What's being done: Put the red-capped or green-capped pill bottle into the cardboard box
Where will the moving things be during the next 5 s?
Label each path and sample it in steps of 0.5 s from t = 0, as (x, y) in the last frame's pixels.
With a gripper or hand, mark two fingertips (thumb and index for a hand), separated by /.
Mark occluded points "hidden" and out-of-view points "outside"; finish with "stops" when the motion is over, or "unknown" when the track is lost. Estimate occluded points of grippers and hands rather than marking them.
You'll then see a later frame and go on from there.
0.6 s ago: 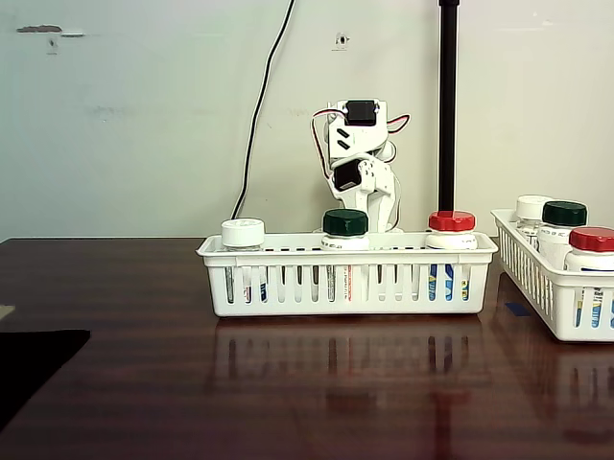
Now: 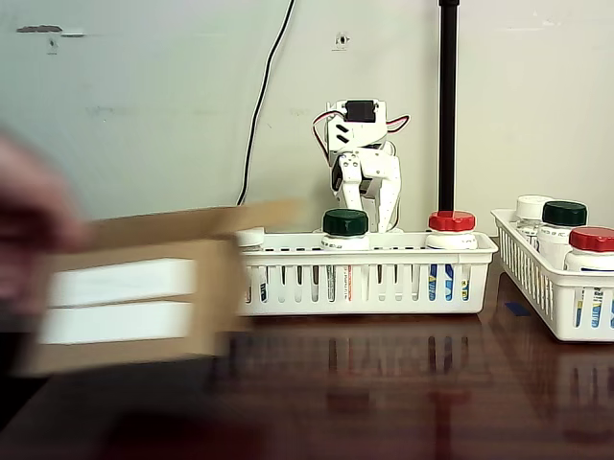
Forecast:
cardboard box: (144, 289) (223, 299) (301, 309) (359, 316) stops
red-capped pill bottle: (451, 259) (451, 259) (451, 259) (451, 259) (451, 259) (451, 259) (419, 218) (388, 178) (339, 283) stops
green-capped pill bottle: (560, 248) (560, 248) (560, 248) (560, 248) (560, 248) (560, 248) (560, 248) (560, 248) (557, 246) (549, 217) (531, 138)
white robot gripper: (363, 236)/(381, 233) (382, 181)/(402, 179) (402, 126)/(423, 125) (435, 89)/(462, 90) (526, 106)/(581, 114) (540, 156)/(591, 164) (547, 182)/(595, 192) (554, 208)/(600, 219) (563, 214)/(581, 211) (568, 184)/(582, 190) (549, 100)/(567, 111)
human hand: (84, 240)/(58, 264) outside outside outside (173, 182)/(188, 161) (451, 242)/(469, 215) (413, 204)/(435, 175) (376, 166)/(400, 136) (323, 273)/(366, 246) (269, 251)/(318, 227) (65, 201)/(113, 201)

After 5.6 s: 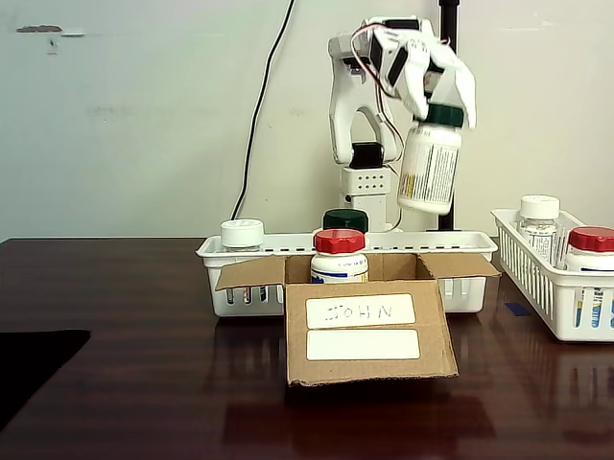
red-capped pill bottle: (340, 284) (336, 284) (324, 284) (322, 284) (322, 284) (323, 284) (324, 284) hidden hidden hidden hidden
green-capped pill bottle: (431, 158) (403, 213) (389, 252) (384, 285) (384, 285) (385, 285) (385, 285) hidden hidden hidden hidden
white robot gripper: (423, 117)/(472, 126) (392, 176)/(443, 186) (368, 201)/(428, 213) (346, 187)/(417, 204) (380, 188)/(393, 190) (375, 208)/(391, 209) (370, 229)/(389, 227) (371, 237)/(388, 235) (375, 237)/(388, 235) stops

